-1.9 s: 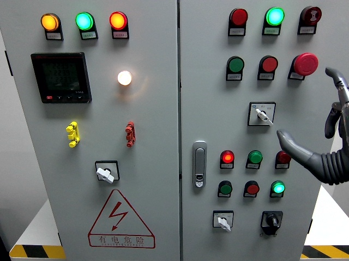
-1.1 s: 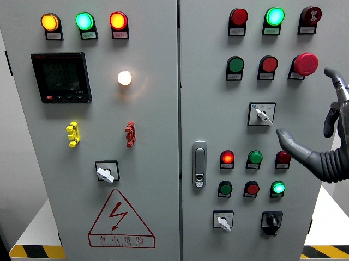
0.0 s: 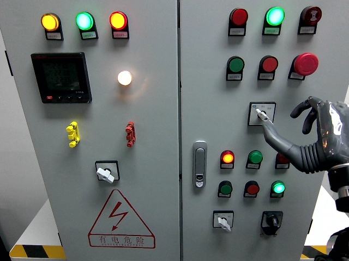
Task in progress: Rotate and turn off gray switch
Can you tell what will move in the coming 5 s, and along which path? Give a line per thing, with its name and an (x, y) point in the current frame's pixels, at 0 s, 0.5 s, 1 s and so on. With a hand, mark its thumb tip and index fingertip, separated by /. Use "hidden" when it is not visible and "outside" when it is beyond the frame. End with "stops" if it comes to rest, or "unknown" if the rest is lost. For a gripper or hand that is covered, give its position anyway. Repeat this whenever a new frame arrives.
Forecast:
gray robot hand: (264, 121)/(292, 115) (256, 125)/(283, 116) (253, 126)/(279, 118) (249, 126)/(275, 119) (247, 125)/(273, 119) (245, 125)/(272, 120) (245, 126)/(272, 122) (244, 124)/(271, 122) (246, 122)/(272, 122) (254, 115)/(272, 122) (256, 113)/(271, 122)

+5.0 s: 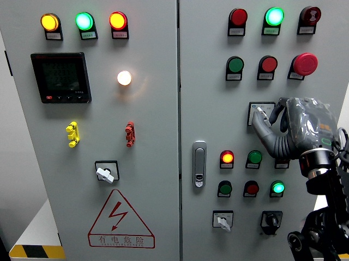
gray robot hand: (256, 113)/(271, 122) (256, 112)/(271, 122) (257, 112)/(271, 122) (257, 111)/(271, 121) (257, 111)/(270, 121) (260, 110)/(270, 122) (264, 108)/(273, 122) (274, 105)/(278, 116) (275, 110)/(277, 113) (273, 122)/(277, 112) (280, 141)/(300, 101)

